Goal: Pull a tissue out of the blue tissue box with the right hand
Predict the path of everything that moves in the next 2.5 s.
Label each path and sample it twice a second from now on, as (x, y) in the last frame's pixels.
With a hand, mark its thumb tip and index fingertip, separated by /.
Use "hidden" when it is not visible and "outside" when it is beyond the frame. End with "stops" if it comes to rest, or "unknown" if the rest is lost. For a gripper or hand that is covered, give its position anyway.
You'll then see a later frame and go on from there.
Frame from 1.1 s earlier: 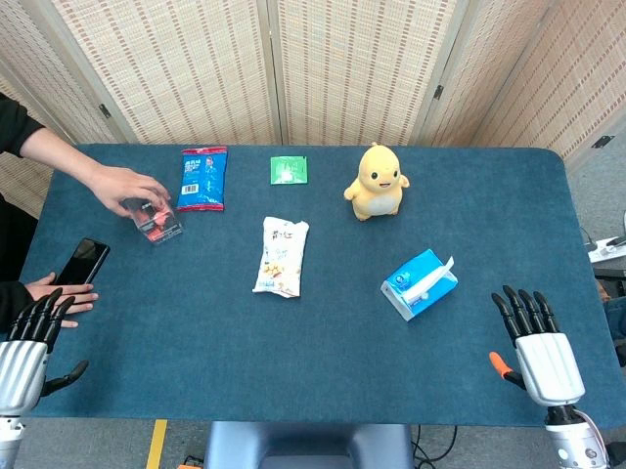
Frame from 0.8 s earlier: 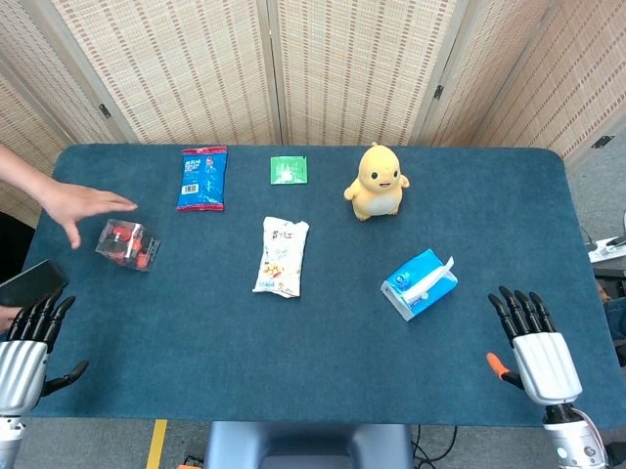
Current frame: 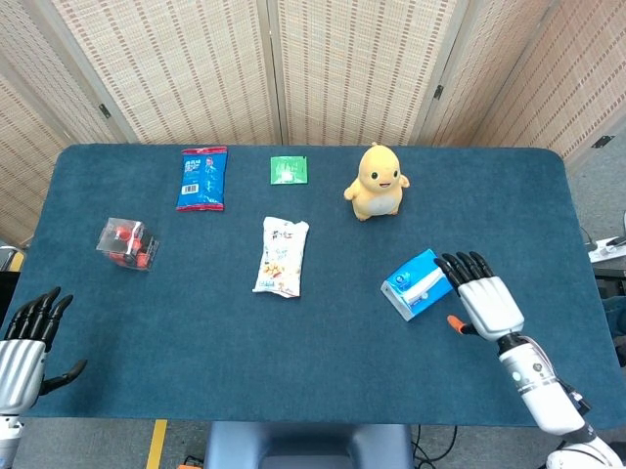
white tissue: (427, 280) (427, 281) (424, 284) (419, 284) (419, 327) (431, 348)
right robot hand: (450, 319)/(436, 260) (428, 307)/(418, 260) (429, 287)/(427, 273) (424, 286)/(424, 271) (441, 339)/(440, 328) (455, 357)/(449, 310)

